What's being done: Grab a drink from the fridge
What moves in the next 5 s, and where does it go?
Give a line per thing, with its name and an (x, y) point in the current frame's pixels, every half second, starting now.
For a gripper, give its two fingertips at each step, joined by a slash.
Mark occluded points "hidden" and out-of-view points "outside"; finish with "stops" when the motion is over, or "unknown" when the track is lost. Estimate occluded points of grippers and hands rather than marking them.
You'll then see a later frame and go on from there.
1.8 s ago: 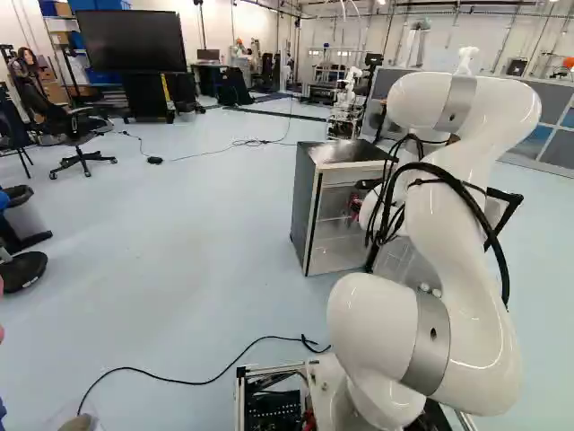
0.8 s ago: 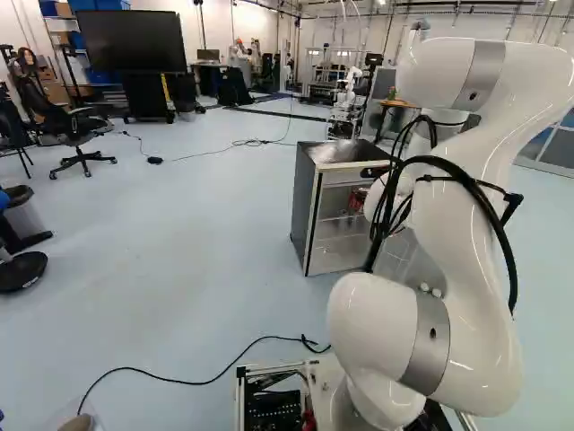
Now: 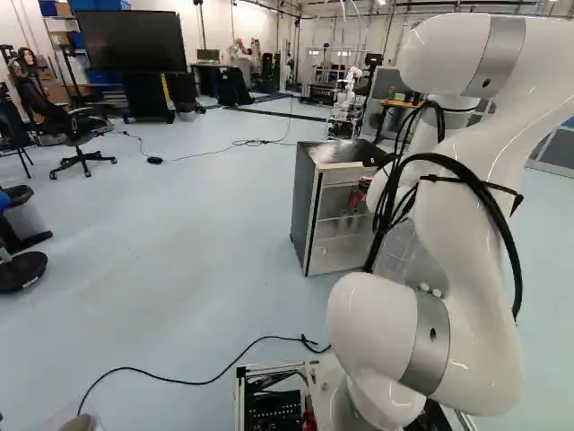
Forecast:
red soda can: (365, 189) (368, 182) (368, 172) (367, 163) hidden hidden hidden hidden hidden hidden hidden
robot gripper: (359, 187)/(373, 188) (361, 180)/(375, 181) (361, 169)/(375, 170) (359, 159)/(373, 160) (353, 151)/(367, 152) (344, 150)/(358, 151) (336, 150)/(350, 150) (331, 152)/(347, 153) (328, 151)/(351, 152) (329, 148)/(356, 149) (339, 143)/(365, 145)

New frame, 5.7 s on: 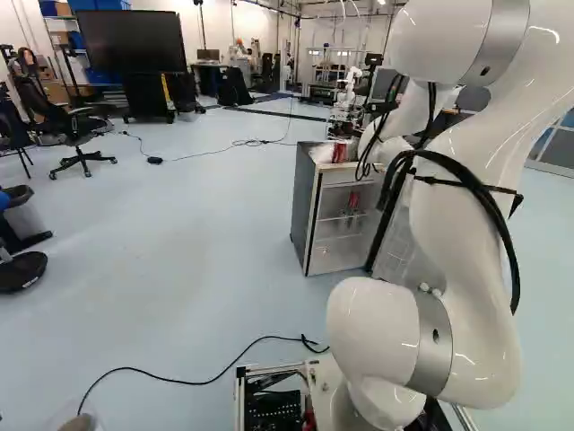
robot gripper: (352, 136)/(378, 138) (365, 132)/(391, 135) (378, 128)/(404, 131) (392, 128)/(418, 131) (406, 128)/(432, 131) (422, 129)/(447, 133) (437, 135)/(462, 139) (446, 144)/(471, 148) (452, 154)/(477, 158) (454, 162)/(479, 166) (455, 171)/(480, 174)

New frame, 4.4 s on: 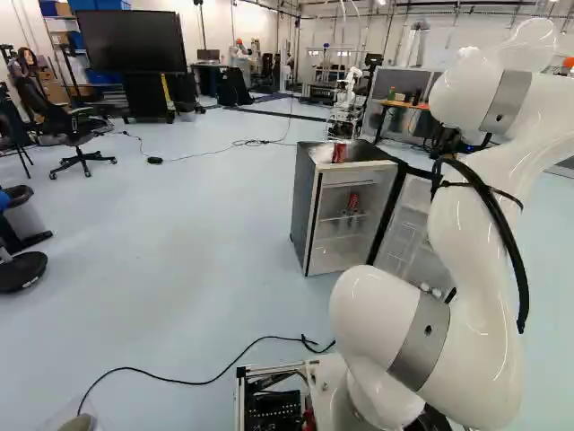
robot gripper: (454, 161)/(479, 164) (455, 169)/(480, 173) (453, 177)/(478, 180) (451, 184)/(476, 188) (450, 192)/(474, 196) (447, 198)/(471, 203) (446, 203)/(469, 208) (445, 207)/(468, 212) (445, 209)/(468, 215) (444, 213)/(467, 218) (443, 217)/(466, 222)

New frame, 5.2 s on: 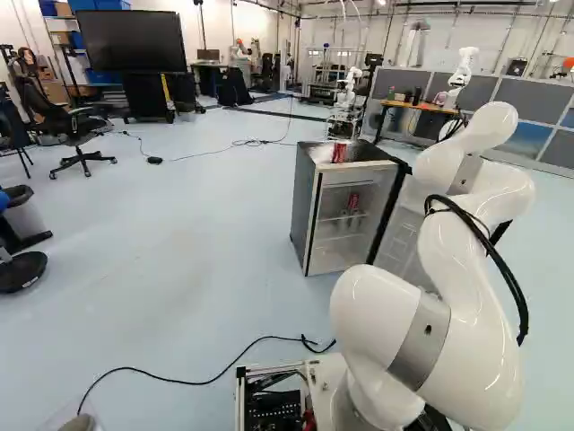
black mini fridge door: (434, 243) (433, 244) (432, 245) (427, 250) (412, 249) (396, 248) (375, 242) (361, 236) (357, 229) (355, 226) (354, 224)
robot gripper: (442, 218)/(465, 224) (441, 221)/(464, 227) (439, 224)/(463, 229) (440, 224)/(464, 229) (444, 222)/(467, 227) (449, 218)/(472, 224) (459, 210)/(483, 215) (468, 203)/(494, 209) (474, 200)/(501, 205) stops

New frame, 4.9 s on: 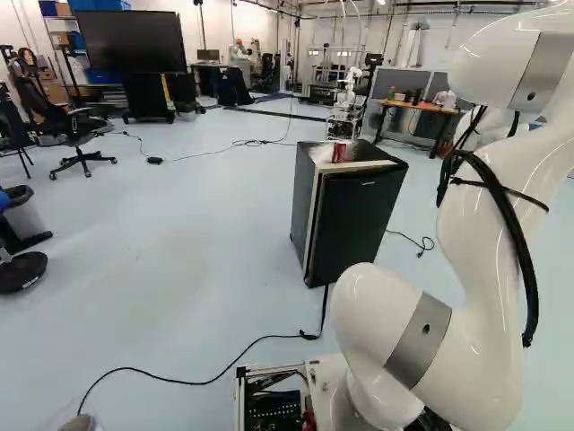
robot gripper: (472, 198)/(500, 203) (465, 198)/(492, 203) (454, 199)/(482, 204) (443, 201)/(471, 207) (433, 203)/(460, 209) (420, 206)/(448, 211) (405, 210)/(433, 214) (392, 213)/(420, 217) (378, 215)/(406, 219) (365, 217)/(393, 221) (357, 215)/(384, 219)

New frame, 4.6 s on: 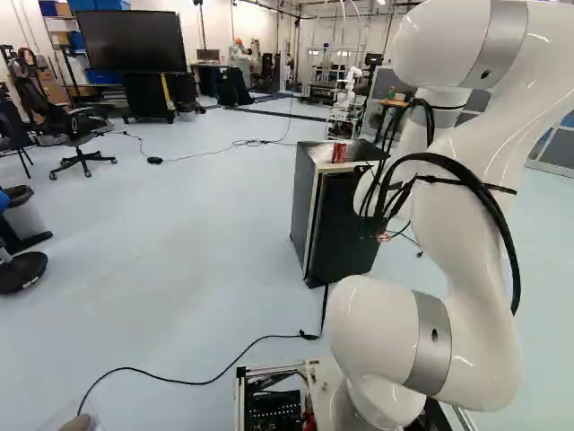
robot gripper: (362, 217)/(390, 221) (355, 215)/(383, 218) (349, 212)/(376, 216) (347, 209)/(373, 213) (345, 207)/(371, 211) (345, 206)/(371, 210) (347, 208)/(373, 212) (348, 209)/(375, 213) (350, 210)/(377, 213) (349, 206)/(377, 210) (346, 196)/(374, 200)

